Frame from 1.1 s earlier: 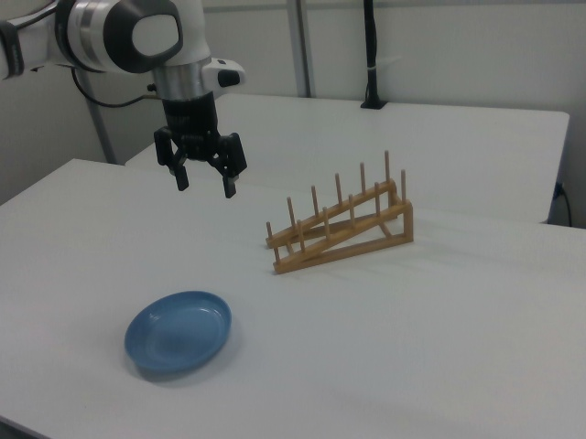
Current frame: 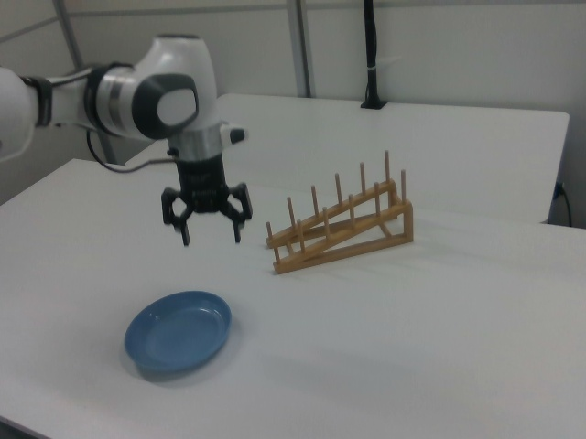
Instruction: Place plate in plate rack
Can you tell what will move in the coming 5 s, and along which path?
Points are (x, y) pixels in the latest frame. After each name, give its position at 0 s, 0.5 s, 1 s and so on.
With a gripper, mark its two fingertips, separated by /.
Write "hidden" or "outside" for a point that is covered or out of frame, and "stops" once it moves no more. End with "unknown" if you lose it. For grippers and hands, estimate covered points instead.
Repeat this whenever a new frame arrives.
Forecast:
blue plate: (178, 332) (173, 320) (185, 289) (221, 230) (256, 172) (286, 146) (307, 161) (318, 176) (315, 189) (311, 201) (311, 201)
gripper: (238, 241)/(190, 244) (233, 299)/(205, 304) (223, 299)/(220, 300) (238, 240)/(236, 240) (272, 158)/(269, 158) (314, 128)/(312, 129) (329, 147)/(328, 148) (335, 162)/(333, 163) (330, 167)/(319, 173) (321, 143)/(300, 152) (285, 156)/(260, 152)

